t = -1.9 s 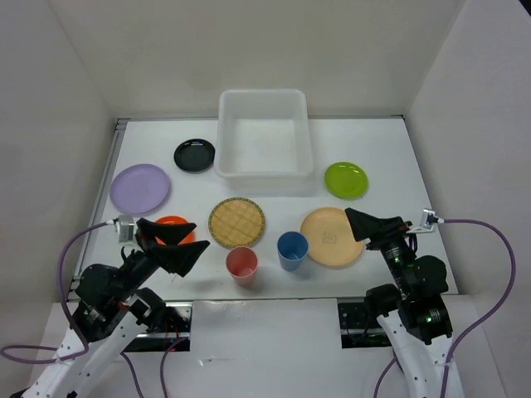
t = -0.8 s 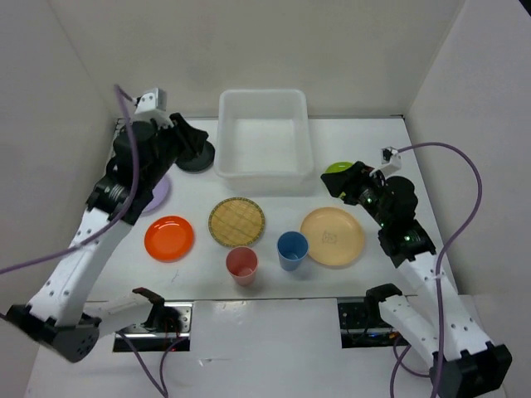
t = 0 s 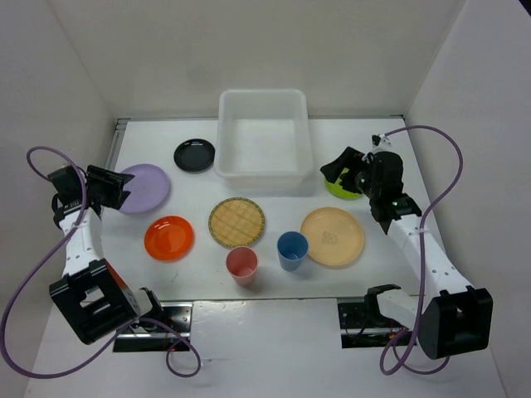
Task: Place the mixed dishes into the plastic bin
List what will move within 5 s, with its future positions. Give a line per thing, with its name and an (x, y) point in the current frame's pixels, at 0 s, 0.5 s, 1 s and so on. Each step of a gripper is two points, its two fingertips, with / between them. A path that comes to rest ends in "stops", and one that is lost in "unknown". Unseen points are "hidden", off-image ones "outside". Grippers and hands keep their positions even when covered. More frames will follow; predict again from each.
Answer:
purple plate: (140, 188) (140, 188) (140, 188) (140, 188) (143, 176) (175, 94) (253, 108) (269, 118) (266, 136) stops
robot's left gripper: (128, 191)/(131, 176) (129, 219)/(132, 201) (130, 226)/(133, 209) (130, 214)/(131, 210) (132, 209)/(132, 209) (159, 119)/(159, 119) (232, 122)/(232, 122) (247, 129)/(247, 129) (244, 144)/(246, 143) (243, 143)/(251, 138) (235, 80)/(246, 74)
robot's right gripper: (323, 168)/(340, 175) (319, 167)/(337, 174) (317, 169)/(335, 176) (317, 169)/(335, 176) (317, 168)/(336, 175) (323, 162)/(343, 170) (342, 160)/(362, 169) (348, 165)/(368, 176) (350, 166)/(369, 177) (347, 175)/(368, 188) (340, 199)/(365, 206)

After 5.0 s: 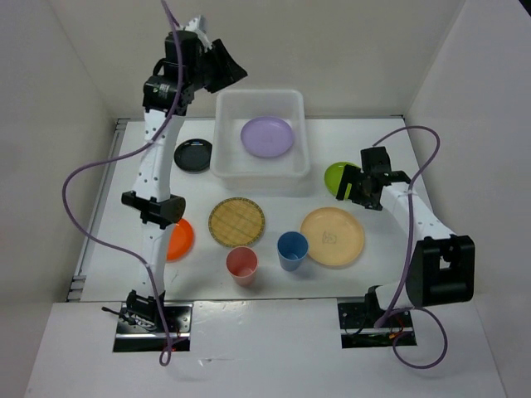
tan plate: (333, 236) (333, 236) (329, 235) (316, 215) (320, 212) (333, 199) (335, 164) (302, 131) (257, 107) (256, 124) (260, 133)
robot's left gripper: (235, 80)/(246, 74) (238, 83)/(251, 79) (239, 84)/(252, 80) (239, 84)/(252, 80) (238, 84)/(252, 80) (239, 84)/(252, 80) (238, 82)/(252, 78) (210, 72)/(229, 68) (145, 120)/(168, 116) (169, 188)/(191, 184) (172, 206)/(195, 201)
robot's right gripper: (340, 199)/(365, 206) (336, 211)/(361, 213) (337, 217)/(352, 218) (342, 215)/(344, 215) (349, 213)/(350, 213) (364, 201)/(364, 201) (372, 185)/(372, 185) (338, 126)/(338, 126) (281, 113)/(281, 113) (279, 131)/(279, 131) (278, 138)/(285, 141)

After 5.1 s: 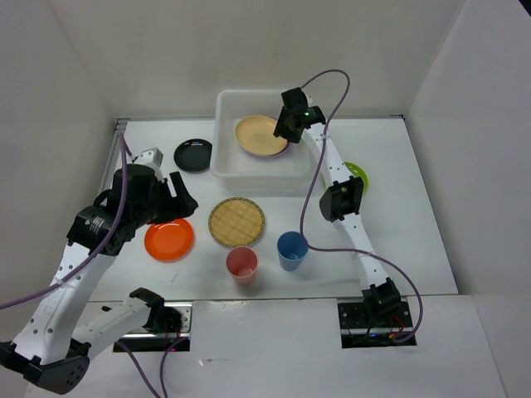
woven bamboo plate: (236, 222) (236, 222) (236, 222) (236, 222) (237, 222) (239, 221) (246, 221) (233, 221) (221, 218) (220, 179) (243, 131)
robot's left gripper: (173, 209)/(195, 203) (190, 222)/(207, 216) (208, 226)/(222, 219) (211, 235)/(226, 226) (210, 238)/(225, 230) (217, 236)/(224, 231) (223, 231)/(224, 230) (212, 220)/(212, 220) (201, 220)/(201, 220) (190, 188)/(190, 188) (226, 121)/(226, 121)
robot's right gripper: (276, 137)/(287, 141) (271, 100)/(291, 106) (289, 61)/(317, 69) (320, 78)/(351, 86) (344, 138)/(374, 147) (352, 146)/(380, 155) (351, 146)/(379, 156) (350, 146)/(378, 155) (349, 146)/(376, 155) (344, 150)/(370, 158) (334, 160)/(359, 168)

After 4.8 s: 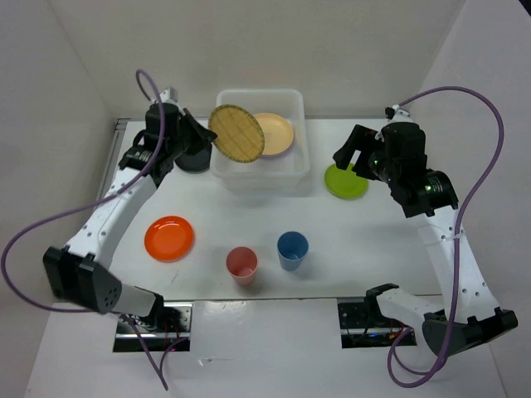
woven bamboo plate: (236, 133) (256, 125) (263, 125) (266, 133) stops
green plate: (346, 180) (346, 180) (346, 180) (346, 180) (346, 180) (346, 180) (345, 178) (346, 176) (360, 139) (289, 122) (257, 128)
robot's left gripper: (215, 135)/(215, 135) (238, 121)/(238, 121) (247, 124)/(247, 124) (244, 120)/(254, 114) (241, 114)/(254, 107) (112, 65)/(131, 57) (158, 157)/(180, 150) (167, 162)/(188, 155) (174, 166)/(194, 160) (172, 170)/(191, 163) (176, 175)/(195, 168)
robot's right gripper: (336, 155)/(362, 162) (334, 164)/(358, 172) (335, 174)/(358, 184) (338, 178)/(357, 193) (345, 187)/(356, 204) (347, 191)/(354, 205) (351, 187)/(353, 195) (353, 191)/(353, 191) (374, 162)/(374, 162) (303, 125)/(303, 125) (273, 138)/(273, 138)

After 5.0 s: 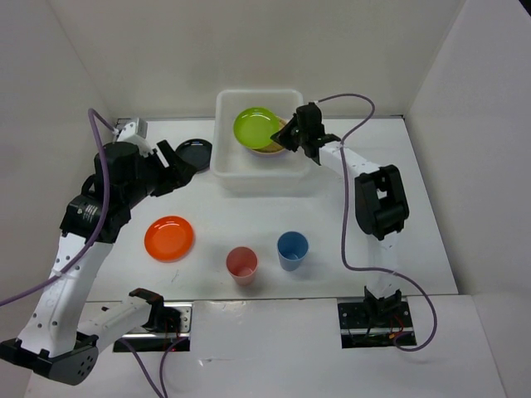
green plate: (257, 128) (256, 128) (271, 133) stops
black plate: (194, 155) (194, 155) (194, 155) (194, 155) (194, 155) (194, 155) (196, 154) (193, 154) (164, 121) (221, 96) (251, 121)
robot's left gripper: (176, 175)/(195, 168) (176, 175)/(195, 168) (172, 179)/(192, 169) (164, 175)/(173, 162) (170, 174)/(175, 163) (174, 172)/(180, 161) (181, 166)/(186, 160) (181, 166)/(181, 166) (148, 136)/(148, 136) (201, 106)/(201, 106) (237, 130)/(237, 130)
robot's right gripper: (273, 138)/(273, 138) (269, 138)/(269, 138) (264, 132)/(278, 145) (272, 80)/(294, 95) (317, 90)/(340, 102) (322, 98)/(346, 110) (326, 99)/(350, 111) (333, 98)/(356, 111) (335, 100)/(358, 113) (333, 106)/(355, 119) (336, 113)/(358, 125)

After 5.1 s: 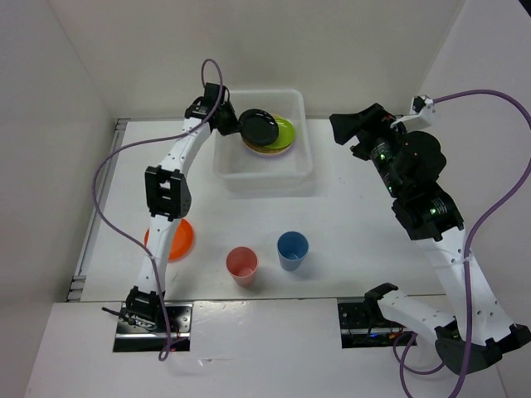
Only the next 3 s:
black plate: (258, 127) (271, 133) (275, 132) stops
robot's left gripper: (241, 129)/(241, 129) (242, 132)/(253, 126) (171, 97)/(191, 91) (160, 231)/(172, 223) (173, 241)/(178, 231) (139, 192)/(144, 180) (123, 178)/(130, 166)
robot's right gripper: (334, 115)/(357, 127) (333, 117)/(355, 129) (299, 148)/(322, 152) (241, 176)/(263, 169) (226, 186)/(245, 177) (197, 221)/(211, 211) (176, 234)/(189, 226)

